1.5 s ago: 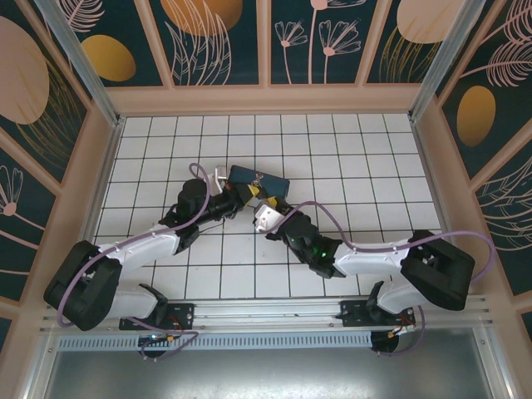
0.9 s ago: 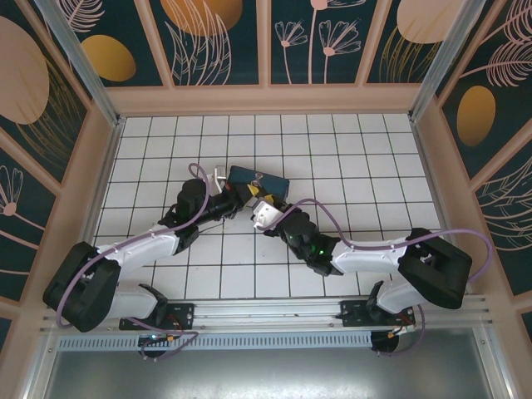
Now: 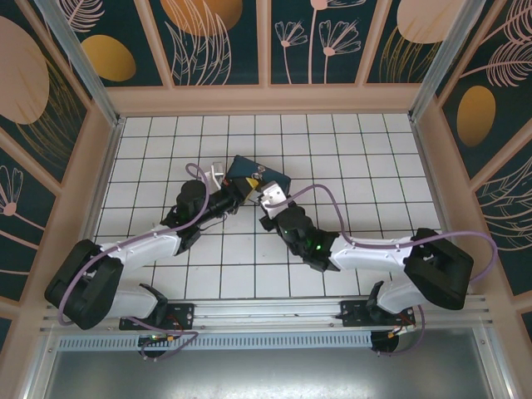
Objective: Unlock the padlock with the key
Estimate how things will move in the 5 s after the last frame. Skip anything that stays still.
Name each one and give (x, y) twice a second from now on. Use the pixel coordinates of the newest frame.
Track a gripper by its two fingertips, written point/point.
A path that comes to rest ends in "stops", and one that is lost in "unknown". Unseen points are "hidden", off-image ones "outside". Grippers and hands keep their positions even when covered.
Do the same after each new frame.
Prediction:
dark blue Starry Night tin box: (258, 178) (270, 186) (282, 193) (289, 198) stops
small black padlock: (259, 184) (273, 187) (288, 191) (297, 194) (301, 196) (302, 197) (303, 198) (300, 196) stops
silver keys on a ring: (265, 193) (279, 196) (292, 200) (302, 203) (306, 205) stops
robot's left gripper: (256, 183)/(256, 183) (260, 183)/(260, 183) (256, 183)/(258, 181) (258, 159)/(271, 157) (276, 166)/(287, 167) (280, 177)/(289, 179) (279, 182)/(288, 184) (274, 172)/(283, 174) (275, 179)/(283, 182) stops
robot's right gripper: (264, 193)/(265, 193) (275, 194)/(276, 194) (292, 193)/(292, 193) (302, 197)/(303, 198) (312, 199)/(318, 204) (303, 192)/(313, 195) (305, 200)/(316, 201) (302, 199)/(312, 197) (299, 201)/(310, 198) (303, 195)/(308, 195) (301, 190)/(315, 188)

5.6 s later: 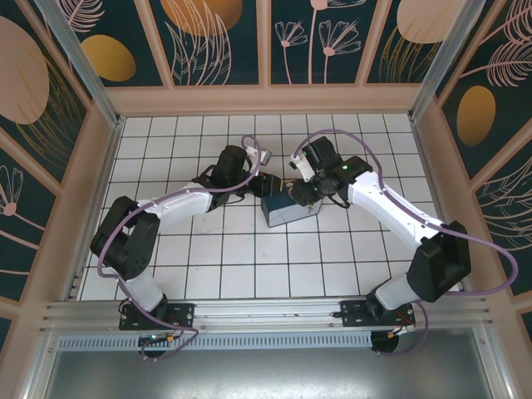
dark blue Starry Night tin box: (291, 203) (291, 204) (291, 204) (292, 198) (293, 192) (293, 193) (292, 192) (290, 190) (289, 189) (269, 186) (248, 182)
small black padlock: (298, 197) (298, 196) (299, 196) (300, 192) (303, 184) (319, 184) (342, 200) (340, 204) (338, 208) stops
silver keys on a ring: (310, 205) (309, 205) (309, 205) (308, 202) (307, 193) (320, 193) (342, 209) (339, 214) (336, 219) stops
robot's left gripper: (276, 182)/(282, 184) (276, 183)/(283, 184) (277, 183)/(283, 184) (277, 184)/(283, 185) (281, 194)/(287, 195) (278, 193)/(284, 193) (277, 182)/(284, 182) (274, 177)/(282, 176) (279, 177)/(286, 176) (255, 163)/(262, 162) (248, 167)/(256, 165)
robot's right gripper: (299, 195)/(311, 187) (301, 198)/(312, 190) (304, 197)/(311, 194) (304, 194)/(311, 195) (302, 182)/(308, 184) (322, 170)/(328, 173) (342, 205)/(349, 209) (326, 199)/(332, 203) (298, 202)/(298, 203) (258, 187)/(263, 192) (284, 200)/(293, 204)

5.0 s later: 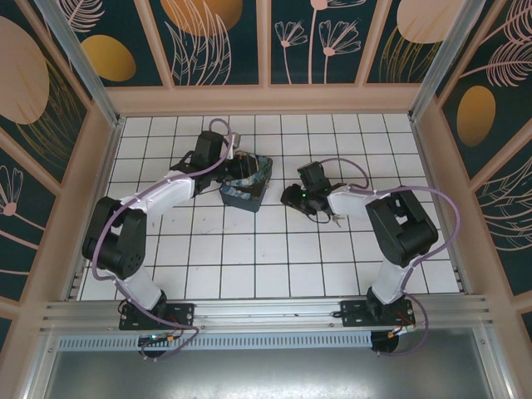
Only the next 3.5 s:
robot's left gripper: (247, 167)/(256, 165) (220, 204)/(235, 198) (230, 202)/(243, 195) (226, 183)/(240, 176) (219, 177)/(240, 170) (145, 191)/(174, 182) (136, 191)/(165, 183) (141, 183)/(171, 177)
robot's right gripper: (285, 199)/(295, 204) (282, 143)/(297, 145) (257, 158)/(268, 159) (267, 187)/(279, 185) (275, 181)/(293, 179) (356, 171)/(384, 179) (365, 185)/(392, 193) (363, 180)/(390, 186)

